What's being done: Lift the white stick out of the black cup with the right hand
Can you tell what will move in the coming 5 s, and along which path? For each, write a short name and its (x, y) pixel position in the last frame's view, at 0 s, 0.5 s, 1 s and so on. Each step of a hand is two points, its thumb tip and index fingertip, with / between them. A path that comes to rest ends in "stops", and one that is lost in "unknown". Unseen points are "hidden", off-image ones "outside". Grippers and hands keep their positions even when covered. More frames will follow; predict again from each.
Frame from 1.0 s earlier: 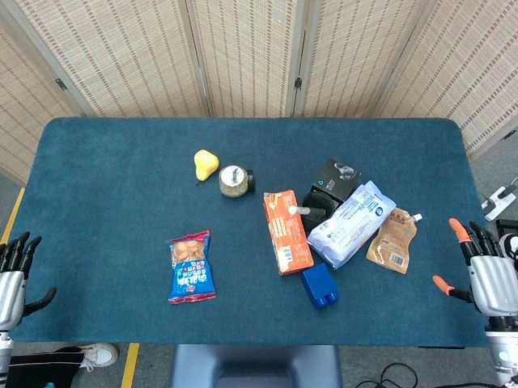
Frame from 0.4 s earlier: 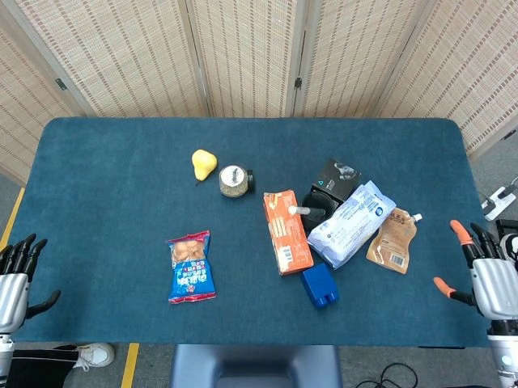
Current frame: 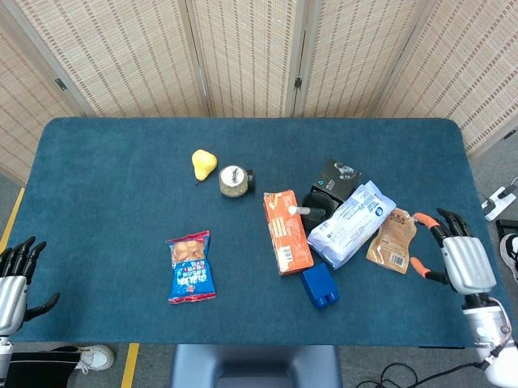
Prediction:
white translucent stick: (308, 212) (308, 212) (308, 212) (308, 212) (307, 210) (317, 204) (345, 192) (365, 191) (361, 195) (367, 194) (370, 195)
right robot hand: (412, 259)/(416, 216) (347, 233)/(343, 195) (312, 219)/(310, 199) (303, 217)/(301, 203) (303, 214)/(302, 203) (311, 208)/(312, 197) (345, 196)/(347, 183) (363, 196)/(365, 183) (361, 198)/(363, 187) (367, 197)/(370, 186) (368, 200)/(371, 188)

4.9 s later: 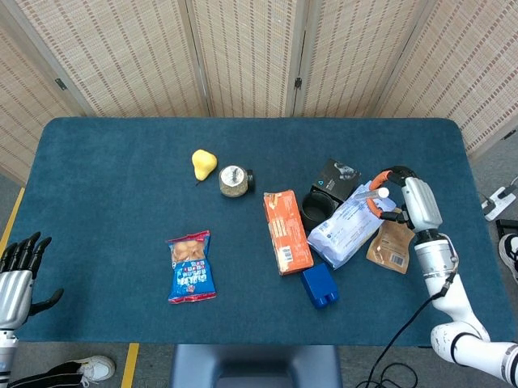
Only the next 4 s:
white translucent stick: (372, 195) (364, 198) (376, 194) (369, 198) (367, 200) (365, 199) (347, 199) (335, 199) (333, 200)
right robot hand: (368, 200)/(372, 188) (368, 199)/(371, 189) (373, 199)/(377, 187) (370, 202)/(373, 190) (368, 204)/(371, 192) (364, 204)/(367, 192) (348, 202)/(351, 191) (332, 203)/(335, 192) (325, 207)/(328, 196)

